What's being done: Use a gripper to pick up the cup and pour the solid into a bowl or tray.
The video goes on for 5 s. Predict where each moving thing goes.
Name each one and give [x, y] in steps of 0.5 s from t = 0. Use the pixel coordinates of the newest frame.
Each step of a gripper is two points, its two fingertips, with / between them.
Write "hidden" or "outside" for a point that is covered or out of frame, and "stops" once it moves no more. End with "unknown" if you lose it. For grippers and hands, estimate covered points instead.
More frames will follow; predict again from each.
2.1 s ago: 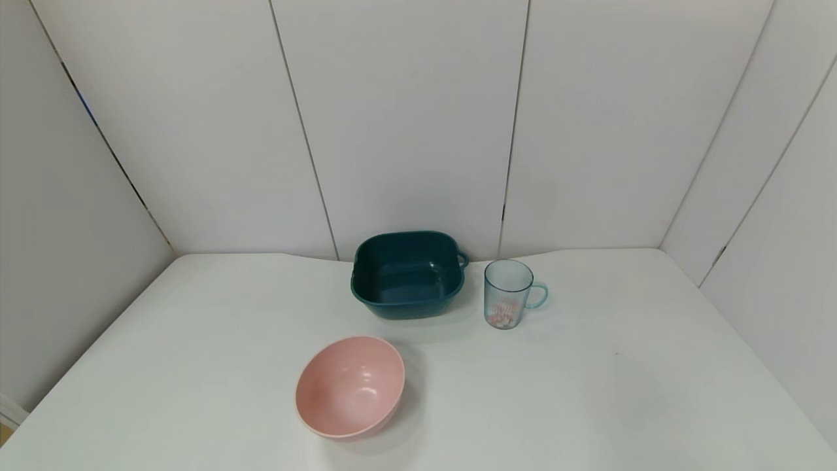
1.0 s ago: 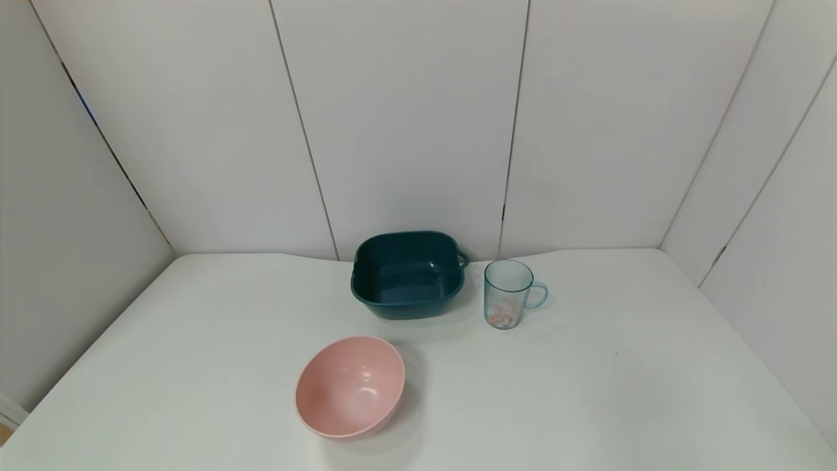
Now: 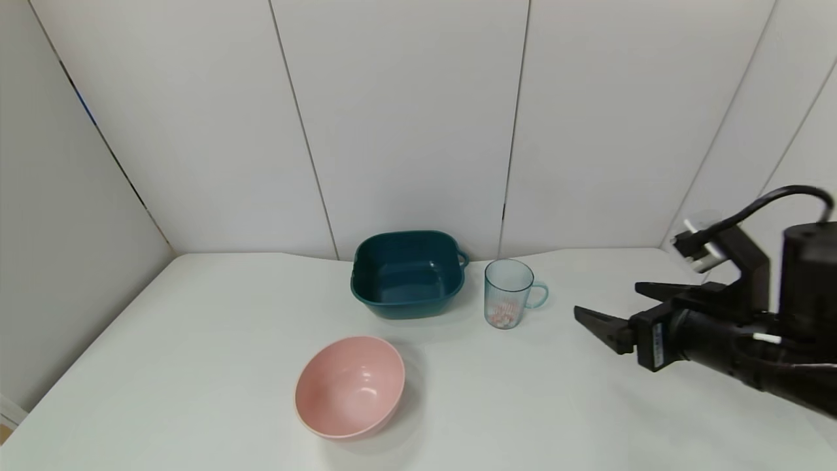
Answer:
robot's right gripper: [579, 315]/[638, 291] [506, 328]/[561, 310] [492, 318]/[547, 309] [485, 313]/[538, 306] [479, 307]/[531, 301] [479, 299]/[529, 295] [481, 293]/[531, 291] [482, 295]/[530, 293] [482, 297]/[529, 295] [487, 297]/[525, 295] [488, 292]/[525, 287]

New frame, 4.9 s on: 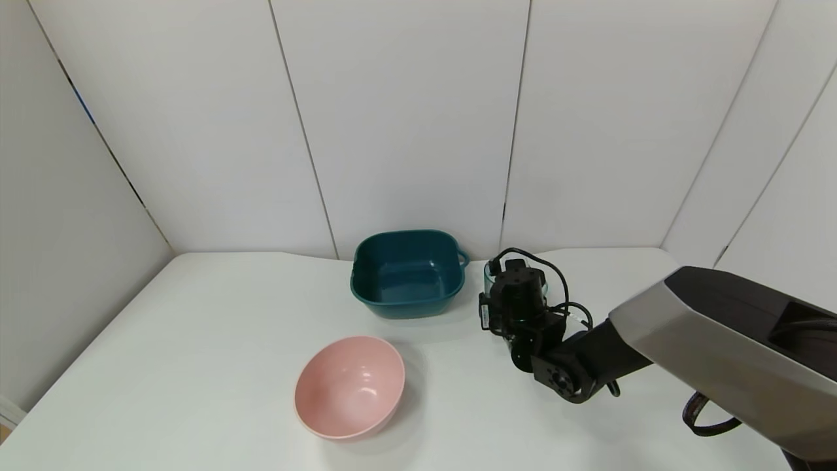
transparent blue cup: [510, 290] [504, 260] [497, 233] [490, 232] [482, 235] [472, 242] [480, 234] [481, 234] [475, 236] [472, 232] [470, 230]
small orange and white pieces: hidden hidden hidden hidden hidden hidden hidden hidden [498, 241] [485, 244] [458, 262]
robot's right gripper: [487, 296]/[525, 293] [485, 276]/[524, 267] [480, 251]/[518, 237] [481, 251]/[516, 229] [482, 269]/[511, 241] [485, 281]/[506, 247] [488, 264]/[502, 227] [488, 248]/[494, 212] [486, 251]/[486, 214] [486, 249]/[481, 212] [486, 243]/[473, 208]

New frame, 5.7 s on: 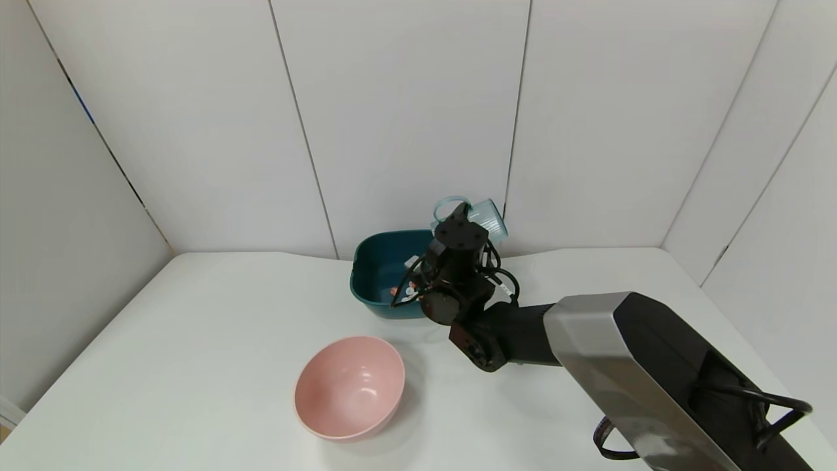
transparent blue cup: [468, 228] [467, 226] [466, 224] [469, 221] [476, 225] [492, 228] [511, 229] [530, 231] [538, 241] [544, 253] [541, 274]
robot's right gripper: [485, 241]/[466, 208] [483, 241]/[462, 209] [482, 238]/[463, 205] [479, 237]/[469, 201] [478, 241]/[486, 206] [476, 239]/[503, 212] [489, 232]/[527, 212] [504, 241]/[547, 228] [505, 250]/[552, 243] [517, 263]/[566, 260] [512, 280]/[556, 275]

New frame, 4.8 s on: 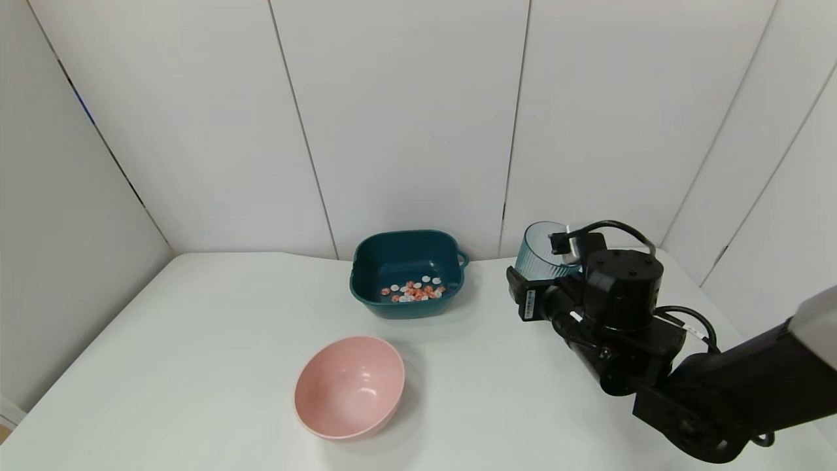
transparent blue cup: [548, 260] [531, 294] [523, 311] [523, 318] stops
robot's right gripper: [515, 273]/[561, 270] [502, 306]/[543, 296] [500, 324]/[539, 311] [496, 326]/[538, 313] [491, 330]/[537, 314] [499, 340]/[548, 320] [523, 359]/[576, 334] [563, 389]/[620, 357] [622, 412]/[682, 367] [705, 424]/[771, 378] outside

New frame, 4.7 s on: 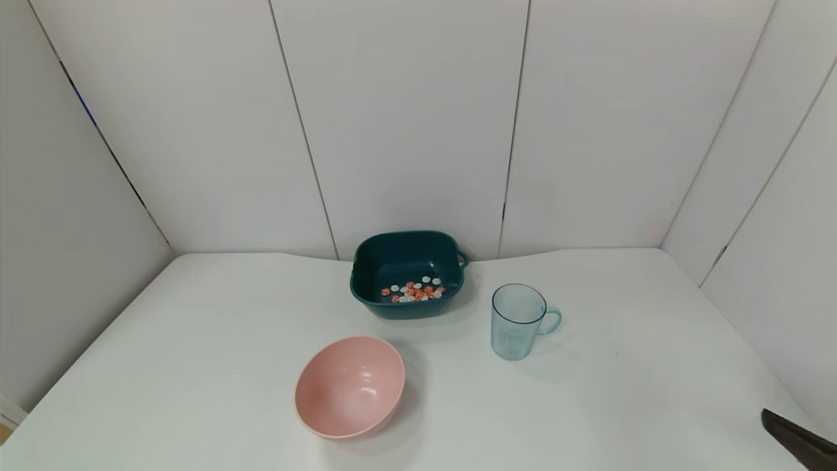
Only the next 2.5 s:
robot's right gripper: [765, 419]/outside outside outside outside outside outside

